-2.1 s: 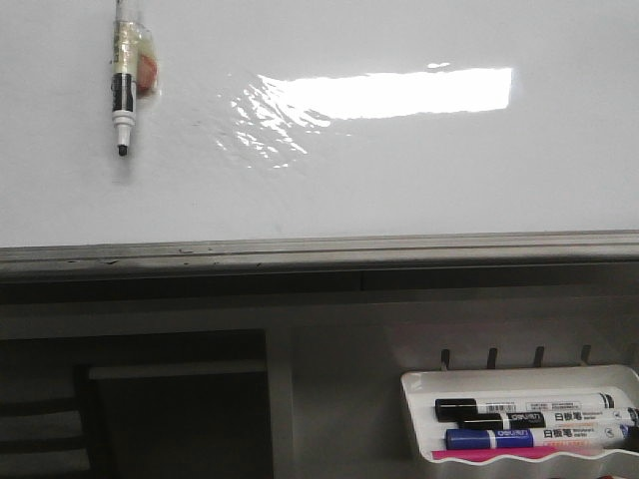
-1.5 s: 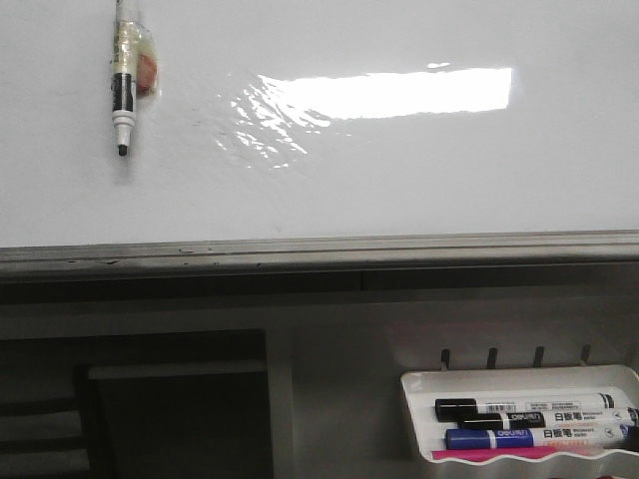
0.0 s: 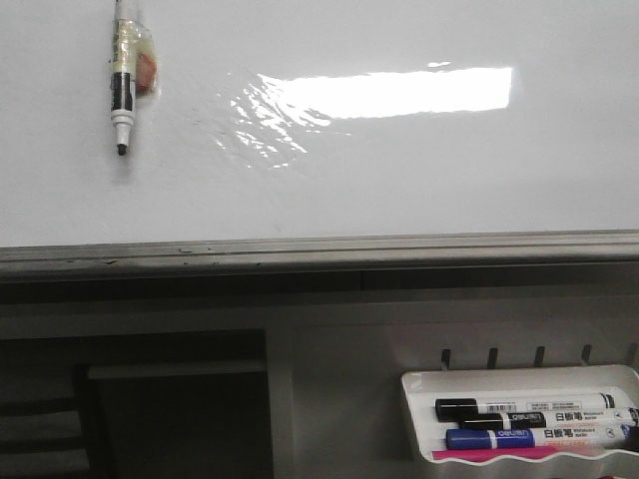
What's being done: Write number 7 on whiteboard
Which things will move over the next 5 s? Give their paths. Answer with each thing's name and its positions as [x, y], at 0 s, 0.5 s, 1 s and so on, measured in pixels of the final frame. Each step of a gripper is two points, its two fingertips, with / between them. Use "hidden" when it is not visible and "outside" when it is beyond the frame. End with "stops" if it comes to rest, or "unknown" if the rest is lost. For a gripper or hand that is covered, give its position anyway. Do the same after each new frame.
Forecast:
black whiteboard marker with taped red magnet: [128, 72] [128, 72] [128, 72] [128, 72] [128, 67] [147, 63] [252, 105] [326, 127] [329, 110] [343, 85] [383, 14]
left gripper: outside outside outside [144, 53]/[66, 75] [163, 84]/[104, 90] [156, 99]/[123, 87] [241, 170]/[207, 151] [305, 201]/[271, 180] [325, 176]/[274, 156] [341, 173]/[266, 152] outside
right gripper: outside outside outside outside outside outside [546, 59]/[569, 65] [404, 74]/[441, 93] [341, 60]/[387, 102] [341, 64]/[377, 96] outside

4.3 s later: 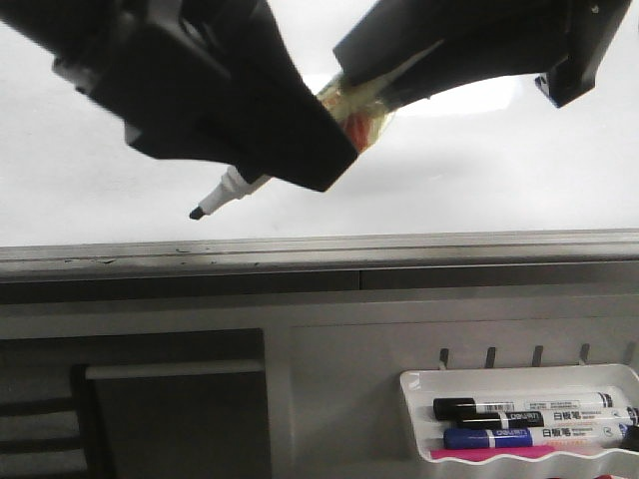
black whiteboard marker with taped red magnet: [327, 113] [367, 42] [381, 0] [367, 9] [399, 15] [435, 24] [428, 99] [404, 15] [378, 20] [374, 17] [372, 18]
left gripper: [341, 173]/[266, 152] outside outside outside outside outside outside outside [346, 98]/[285, 84] [346, 119]/[295, 92] [337, 121]/[294, 92]
right gripper: [341, 64]/[377, 96] outside outside [369, 0]/[397, 8] [397, 2]/[425, 10] [435, 8]/[462, 17] [436, 76]/[461, 91] [439, 0]/[461, 8] outside outside [424, 0]/[447, 8]

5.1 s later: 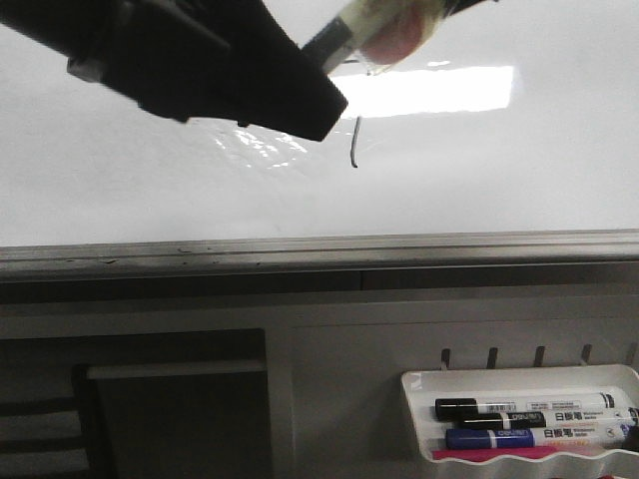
black whiteboard marker with taped red magnet: [371, 18] hidden hidden [170, 55] stops
left gripper: [334, 121]/[294, 92] [146, 10]/[120, 22] [163, 55]/[136, 57] [180, 101]/[152, 93] [180, 71]/[105, 68] outside outside outside outside outside outside

